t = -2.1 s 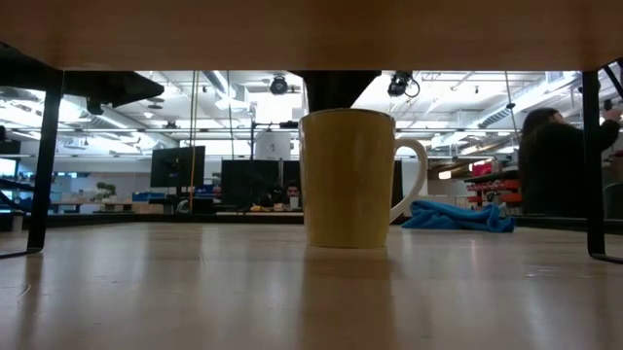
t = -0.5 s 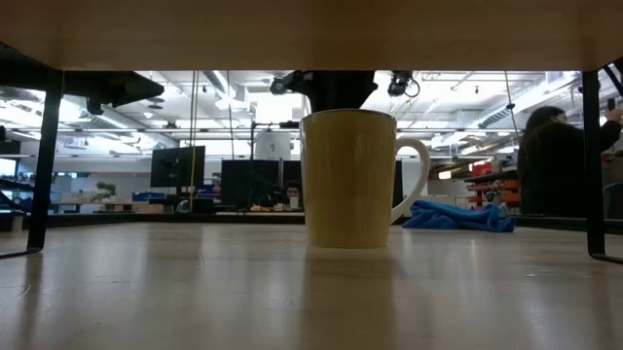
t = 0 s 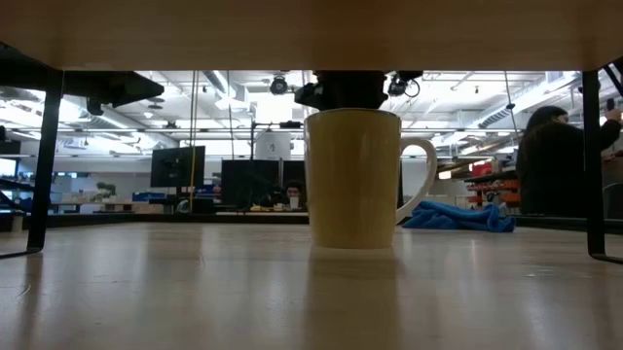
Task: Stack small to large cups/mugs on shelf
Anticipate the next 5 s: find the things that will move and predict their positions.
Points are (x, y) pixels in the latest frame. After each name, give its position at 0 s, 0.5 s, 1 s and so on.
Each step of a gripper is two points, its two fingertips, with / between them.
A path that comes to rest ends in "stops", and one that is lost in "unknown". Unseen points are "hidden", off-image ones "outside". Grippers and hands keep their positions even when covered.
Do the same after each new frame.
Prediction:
yellow mug with white handle: (358, 178) (357, 175) (302, 105) hidden hidden hidden hidden hidden hidden hidden hidden
right gripper: (347, 163)/(348, 169) (341, 157)/(342, 162) (300, 83)/(301, 88) outside outside outside outside outside outside outside outside

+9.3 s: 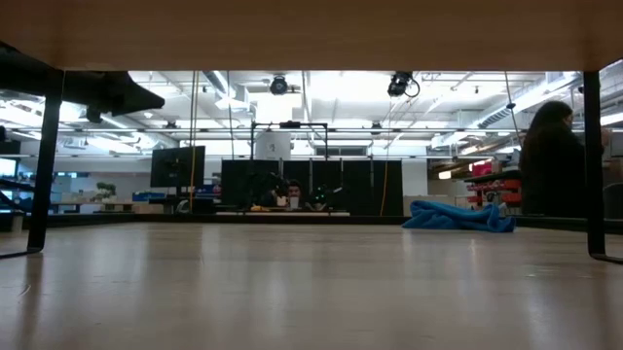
left gripper: (165, 100)/(162, 105) (164, 100)/(162, 106) (164, 101)/(162, 107) (164, 101)/(162, 108) (163, 110)/(160, 115) stops

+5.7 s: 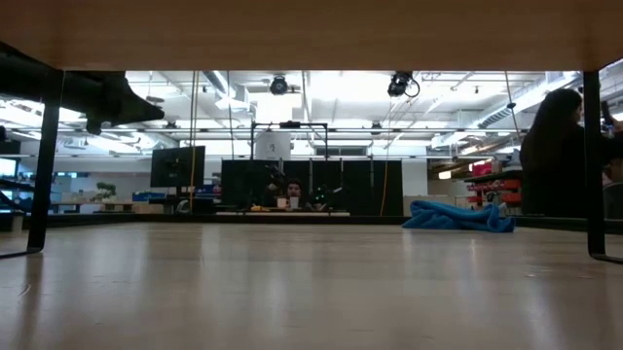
left gripper: (165, 113)/(162, 117) (165, 113)/(162, 117) (165, 113)/(162, 117) (165, 111)/(162, 115) (166, 92)/(164, 97) outside outside outside outside outside outside

